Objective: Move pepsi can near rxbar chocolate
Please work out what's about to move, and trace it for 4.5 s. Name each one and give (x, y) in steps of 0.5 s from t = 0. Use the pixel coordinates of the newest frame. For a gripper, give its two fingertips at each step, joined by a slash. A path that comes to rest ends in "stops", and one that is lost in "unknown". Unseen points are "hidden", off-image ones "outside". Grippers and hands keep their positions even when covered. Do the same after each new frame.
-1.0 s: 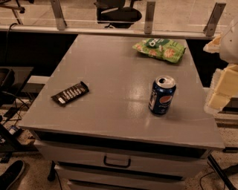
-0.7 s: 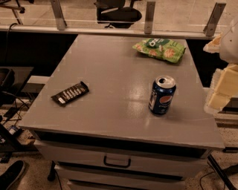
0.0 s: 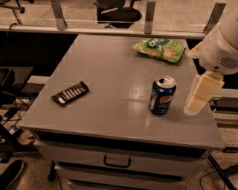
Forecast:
blue Pepsi can: (162, 95) (162, 95) (162, 95) (162, 95) (150, 91) (132, 85) (116, 83) (103, 84) (94, 86) (90, 88)
robot gripper: (189, 112)/(188, 55) (176, 113)/(176, 59) (167, 112)/(169, 63) (161, 102)/(164, 76) (148, 95)/(151, 77) (130, 90)/(133, 71) (114, 88)/(116, 69) (101, 88)/(103, 70) (93, 90)/(95, 72) (89, 92)/(90, 73)

